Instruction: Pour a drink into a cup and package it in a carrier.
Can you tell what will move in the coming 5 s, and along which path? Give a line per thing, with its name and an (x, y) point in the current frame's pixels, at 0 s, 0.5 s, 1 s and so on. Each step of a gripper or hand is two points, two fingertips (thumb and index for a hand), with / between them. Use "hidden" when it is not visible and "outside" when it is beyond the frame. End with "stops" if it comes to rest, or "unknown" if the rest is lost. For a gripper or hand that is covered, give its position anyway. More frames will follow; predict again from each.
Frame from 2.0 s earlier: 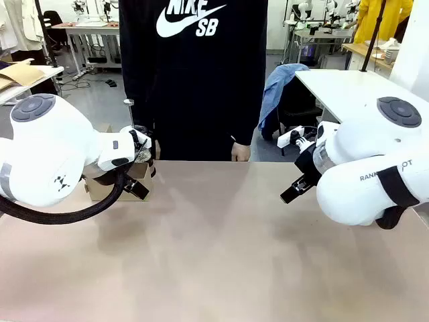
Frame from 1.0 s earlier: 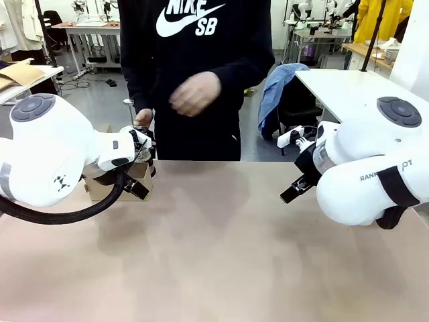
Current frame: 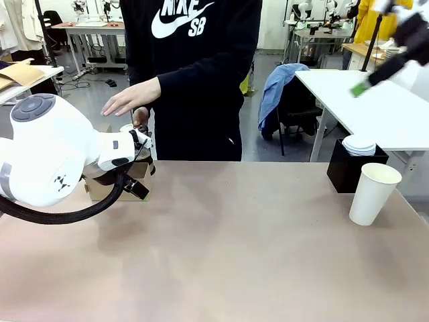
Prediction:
glass French press: (140, 151) (140, 151) (140, 151) (140, 151) (140, 151) (140, 151) (150, 140) (160, 121) (166, 115) (173, 117) (183, 112)
right gripper: (353, 93)/(365, 79) outside outside outside (426, 196)/(414, 174) (412, 203)/(402, 180) (400, 203)/(391, 182) (391, 201)/(385, 179) (379, 204)/(374, 183) (366, 205)/(364, 186) (359, 203)/(360, 187)
hand on the left: (135, 123)/(141, 131) (135, 124)/(141, 132) outside outside outside outside (144, 127)/(149, 139) outside (160, 87)/(158, 101) (164, 90)/(162, 105) (176, 83)/(171, 101)
hand on the right: (115, 106)/(102, 113) (116, 99)/(105, 120) (116, 102)/(107, 124) (117, 105)/(109, 127) (118, 109)/(111, 130) (120, 112)/(114, 131) (138, 102)/(129, 118) (154, 85)/(143, 96) (160, 80)/(149, 89) (169, 80)/(157, 90) (184, 76)/(175, 80)

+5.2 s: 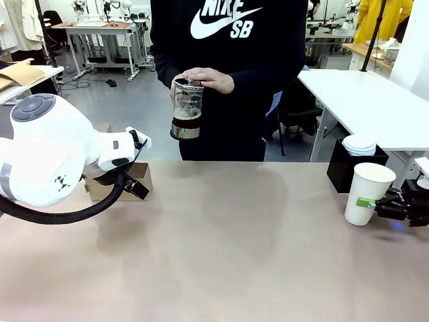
white paper cup: (367, 193) (367, 187) (332, 148) (289, 142) (273, 147) stops
glass French press: (187, 109) (195, 107) (197, 103) (204, 102) (216, 102) (232, 109) (246, 114) (250, 111) (251, 110) (252, 110) (248, 114)
right gripper: (357, 201)/(359, 187) (355, 195)/(357, 180) (317, 155)/(323, 144) (275, 146)/(283, 136) (258, 151)/(267, 141) stops
hand on the left: (181, 80)/(175, 99) (189, 76)/(182, 97) (192, 73)/(185, 94) (199, 72)/(192, 91) (209, 74)/(203, 92) (226, 83)/(222, 96) (246, 88)/(242, 98) (258, 85)/(253, 95) (265, 84)/(258, 93) (270, 86)/(261, 93) (252, 88)/(245, 100)
hand on the right: (191, 73)/(182, 75) (200, 72)/(190, 73) (206, 70)/(195, 68) (210, 64)/(203, 66) (218, 61)/(217, 66) (235, 72)/(244, 77) (252, 85)/(270, 93) (263, 89)/(280, 103) (268, 91)/(283, 109) (271, 93)/(285, 111) (256, 84)/(269, 100)

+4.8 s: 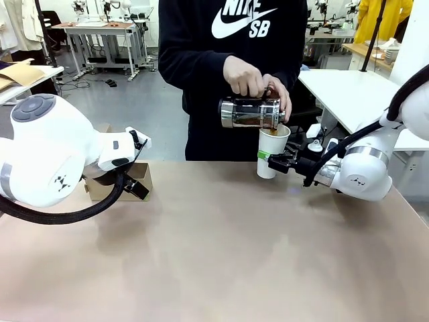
glass French press: (251, 113) (242, 117) (184, 129) (127, 149) stops
white plastic lid: hidden hidden hidden hidden hidden hidden hidden (362, 131) (314, 129) (275, 129) (276, 133)
hand on the left: (263, 86)/(255, 96) (236, 91)/(229, 107) (180, 98)/(174, 117) outside (133, 127)/(136, 135) (167, 135)/(170, 143) (201, 142)/(204, 151) (235, 150)/(239, 159) (248, 145)/(250, 168) (259, 141)/(260, 175) (260, 143)/(264, 172)
hand on the right: (268, 92)/(283, 109) (237, 73)/(248, 85) (186, 86)/(178, 93) (131, 111)/(121, 123) (182, 107)/(180, 119) (239, 114)/(242, 122) (295, 121)/(305, 124) (352, 128)/(367, 126) (300, 124)/(309, 130) (258, 122)/(263, 135) (260, 128)/(264, 142)

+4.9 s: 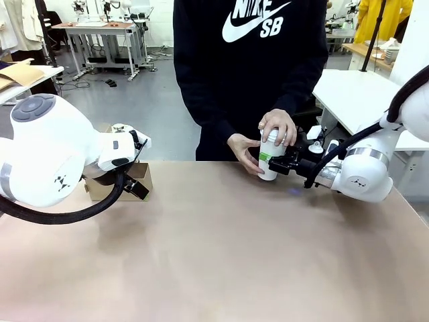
white paper cup: (273, 152) (274, 152) (273, 152) (273, 149) (278, 133) (282, 118) (296, 86) (295, 78) stops
glass French press: (126, 150) (126, 150) (126, 150) (130, 148) (151, 142) (172, 135) (229, 121) (297, 109) (315, 91) (331, 78) (344, 67)
white plastic lid: (276, 133) (276, 134) (275, 132) (276, 128) (281, 110) (286, 92) (301, 53) (298, 44) (302, 44) stops
left gripper: (145, 197)/(113, 185) (145, 197)/(113, 185) (145, 197)/(113, 185) (145, 197)/(113, 185) (145, 197)/(113, 185) (145, 197)/(113, 185) (145, 197)/(113, 185) (145, 197)/(113, 185) (145, 197)/(113, 185) (142, 185)/(110, 174) (137, 165)/(104, 155)
right gripper: (259, 156)/(269, 146) (260, 156)/(270, 146) (259, 155)/(268, 145) (259, 152)/(268, 142) (263, 135)/(272, 126) (268, 119)/(276, 111) (279, 86)/(286, 80) (278, 80)/(285, 74) (281, 80)/(288, 73) stops
hand on the left: (260, 143)/(263, 172) (260, 143)/(264, 171) (243, 145)/(244, 168) (189, 153)/(183, 161) (188, 134)/(182, 143) (187, 115)/(180, 126) (221, 98)/(217, 115) (285, 89)/(282, 107) outside outside outside
hand on the right: (260, 127)/(263, 141) (263, 131)/(269, 142) (282, 121)/(287, 131) outside outside outside (269, 133)/(271, 138) (259, 121)/(262, 125) outside outside outside

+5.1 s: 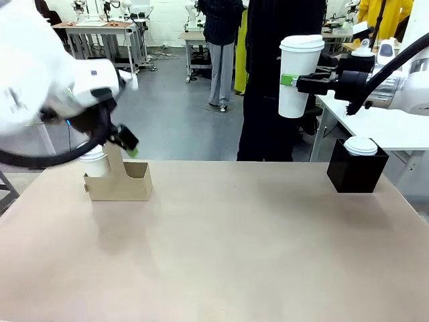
cardboard cup carrier: (118, 174) (118, 174) (118, 174) (118, 174) (118, 174) (118, 174) (115, 175) (115, 176) (121, 169) (157, 185) (202, 207)
white lidded cup: (97, 167) (97, 167) (97, 167) (97, 167) (97, 167) (97, 167) (95, 166) (95, 167) (99, 159) (136, 175) (181, 196)
left gripper: (134, 155)/(101, 146) (122, 121)/(89, 118) (124, 125)/(91, 125) (126, 135)/(93, 137) (126, 135)/(93, 137) (115, 137)/(97, 137) (109, 138)/(104, 138) (110, 140)/(107, 140) (114, 131)/(110, 131) (152, 145)/(149, 145) (200, 165)/(196, 165)
hand on the left: outside outside outside outside (320, 107)/(313, 114) (314, 112)/(305, 119) (307, 118)/(298, 121) (310, 117)/(301, 121) stops

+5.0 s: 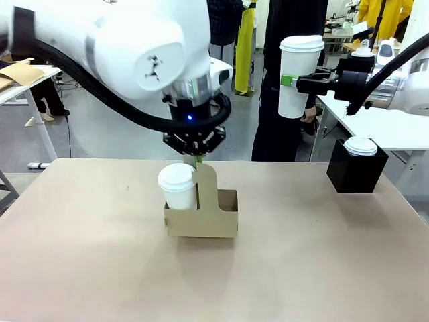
white paper cup: (298, 78) (298, 78) (298, 78) (298, 79) (290, 98) (268, 136) (254, 153) (251, 155) (240, 162) (227, 170) (229, 182)
white plastic lid: (302, 43) (302, 43) (302, 43) (302, 45) (293, 65) (271, 104) (256, 121) (253, 124) (242, 132) (229, 142) (230, 154)
white lidded cup: (181, 196) (184, 200) (187, 205) stops
left gripper: (200, 165)/(196, 165) (205, 172)/(201, 172) (210, 180)/(206, 180) (215, 166)/(198, 166) (207, 147)/(175, 148) (162, 143)/(126, 137) (120, 163)/(89, 150) (115, 169)/(84, 154) (105, 177)/(75, 161) stops
right gripper: (281, 79)/(288, 73) (281, 79)/(288, 73) (281, 79)/(288, 73) (281, 81)/(288, 75) (275, 101)/(282, 93) (257, 140)/(262, 129) (244, 158)/(249, 145) (242, 161)/(246, 148) (231, 169)/(235, 155) (219, 178)/(223, 163) (222, 191)/(226, 175)
hand on the left: (310, 117)/(302, 121) (309, 117)/(301, 121) (308, 117)/(300, 121) outside outside (252, 110)/(248, 114) (231, 111)/(227, 115) (209, 111)/(206, 115) (202, 115)/(199, 119) (212, 127)/(210, 132) (196, 150)/(192, 156)
hand on the right: outside outside outside outside outside (294, 101)/(295, 106) (283, 105)/(281, 110) (262, 110)/(264, 115) (258, 121)/(261, 126) (273, 123)/(276, 129) (265, 134)/(269, 140)

